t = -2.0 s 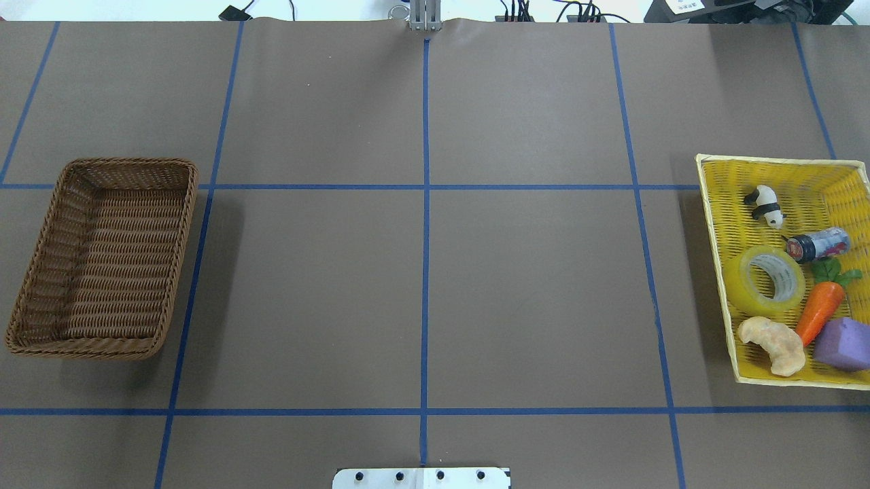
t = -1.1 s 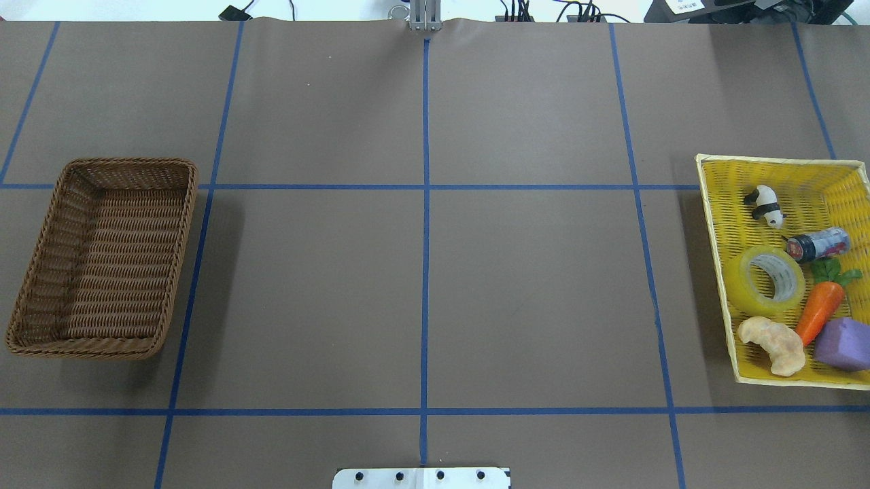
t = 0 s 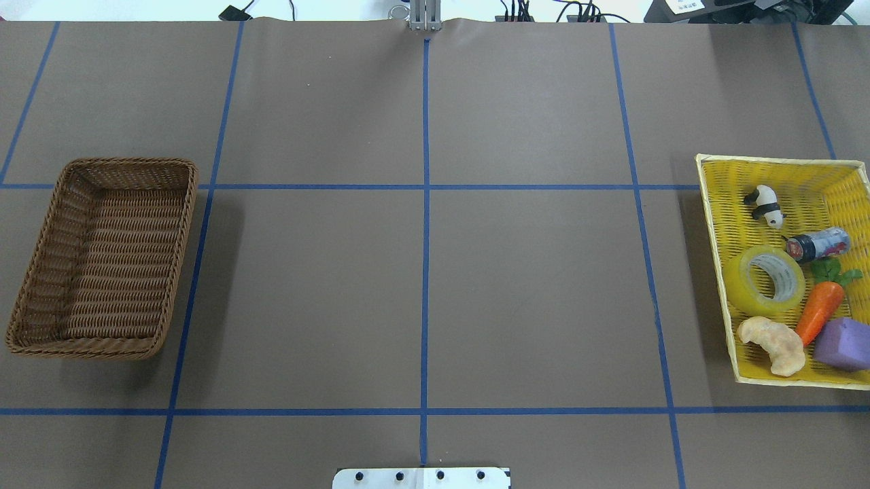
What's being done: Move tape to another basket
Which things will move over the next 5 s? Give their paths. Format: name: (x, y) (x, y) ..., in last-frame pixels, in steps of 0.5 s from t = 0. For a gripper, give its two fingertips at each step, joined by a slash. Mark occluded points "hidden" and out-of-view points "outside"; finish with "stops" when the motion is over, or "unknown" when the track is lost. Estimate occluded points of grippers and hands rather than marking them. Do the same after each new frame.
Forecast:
robot's right gripper: outside outside outside outside outside (823, 203)/(863, 189) (776, 229)/(812, 209) (766, 241)/(791, 212) (762, 242)/(779, 208) (764, 246)/(775, 210) (756, 256)/(765, 220)

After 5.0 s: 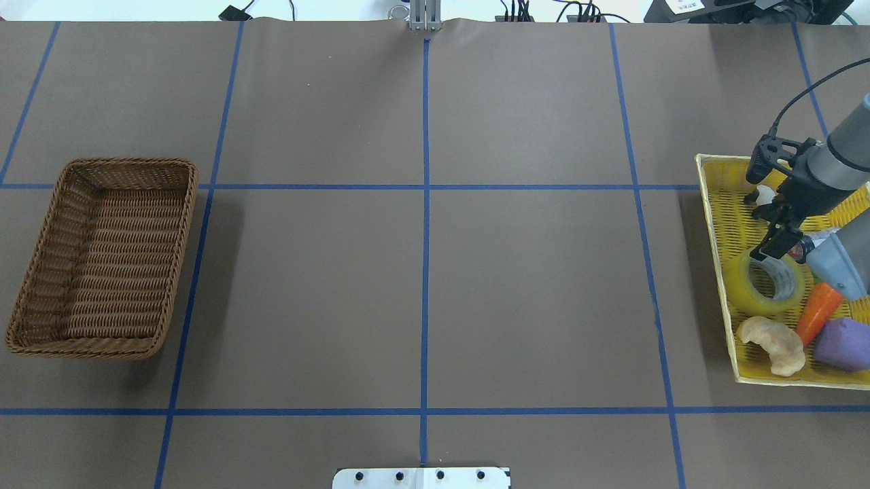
yellow tape roll: (764, 281) (764, 281) (764, 281) (764, 281) (764, 281) (762, 279) (772, 269) (767, 237) (729, 199) (617, 167) (548, 151)
robot's right gripper: (756, 256)/(765, 221) (754, 262)/(762, 226) (760, 269)/(768, 234) (763, 269)/(768, 244) (765, 268)/(768, 252) (765, 263)/(766, 255) (772, 253)/(774, 245) (794, 231)/(797, 223) (754, 183)/(762, 179) (640, 155)/(651, 156) (561, 159)/(572, 162)

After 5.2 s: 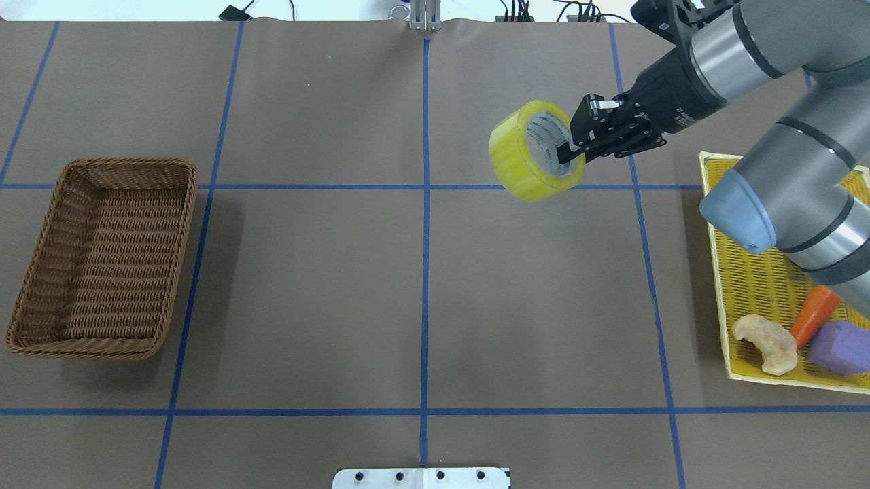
yellow tape roll: (537, 151) (471, 153) (436, 158) (425, 161) (407, 195) (396, 198) stops
robot's left gripper: outside outside outside (87, 78)/(101, 28) (198, 95)/(210, 23) (268, 102)/(274, 21) (297, 123)/(300, 50) (329, 161)/(335, 96) (348, 183)/(356, 118) (362, 182)/(369, 124) (385, 179)/(391, 138)
robot's right gripper: (546, 159)/(557, 163) (496, 164)/(507, 169) (458, 174)/(468, 180) (448, 175)/(457, 182) (428, 209)/(436, 216) (416, 215)/(424, 222) stops

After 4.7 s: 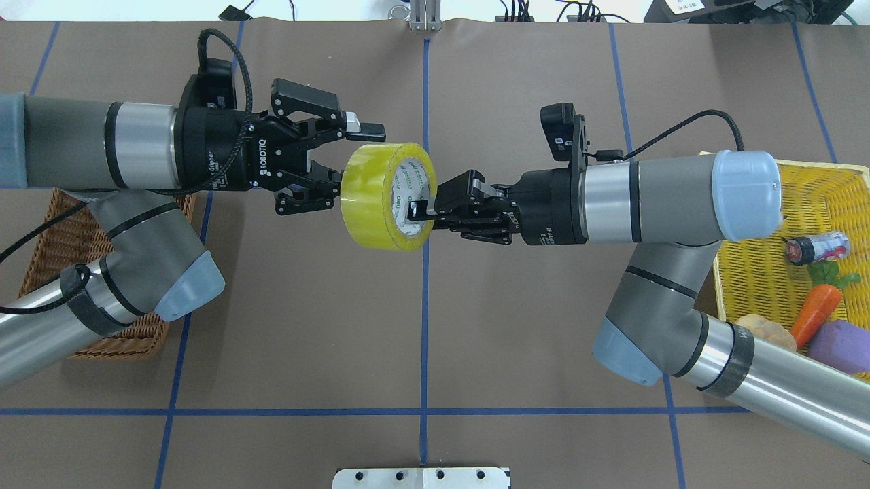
yellow tape roll: (389, 196) (391, 199) (393, 200) (386, 203) (391, 201) (390, 199) (387, 191) (362, 151) (279, 91) (166, 89) (59, 126)
robot's left gripper: (376, 179)/(382, 132) (389, 175)/(393, 143) (390, 171)/(394, 146) (390, 172)/(394, 147) (392, 167)/(395, 149) (391, 167)/(393, 148) (390, 162)/(392, 144) (367, 121)/(369, 103) (287, 66)/(291, 54) (181, 67)/(192, 59) (87, 118)/(104, 116)
robot's right gripper: (410, 212)/(418, 219) (412, 214)/(419, 221) (414, 216)/(421, 222) (407, 198)/(423, 216) (409, 183)/(437, 218) (421, 188)/(448, 222) (485, 175)/(512, 201) (589, 90)/(623, 112) (683, 41)/(727, 54) (763, 53)/(817, 48) (844, 93)/outside

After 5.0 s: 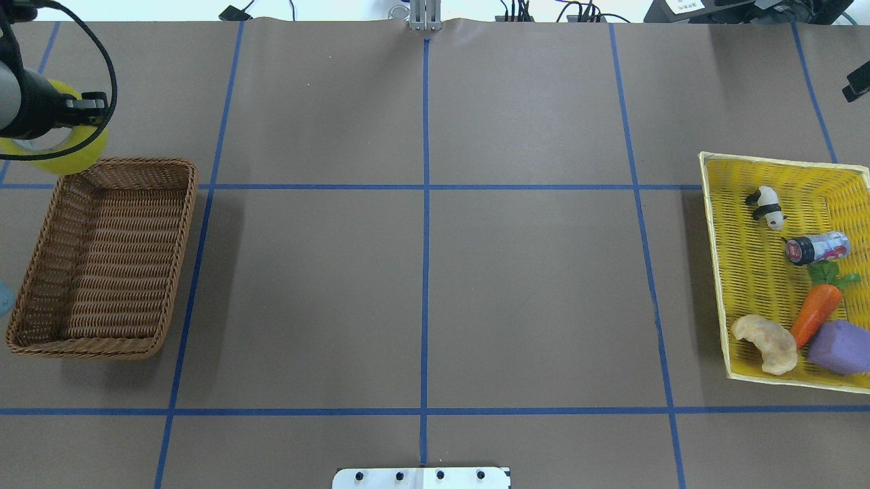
yellow tape roll: (53, 128) (72, 194) (103, 224) (115, 241) (117, 253) stops
robot's left gripper: (85, 122)/(102, 120) (103, 193)/(119, 192) (132, 215)/(147, 214) (134, 227)/(150, 225) (118, 227)/(169, 225) (37, 162)/(102, 169) outside outside outside outside outside
robot's right gripper: (848, 95)/outside outside outside outside outside outside outside outside outside stops

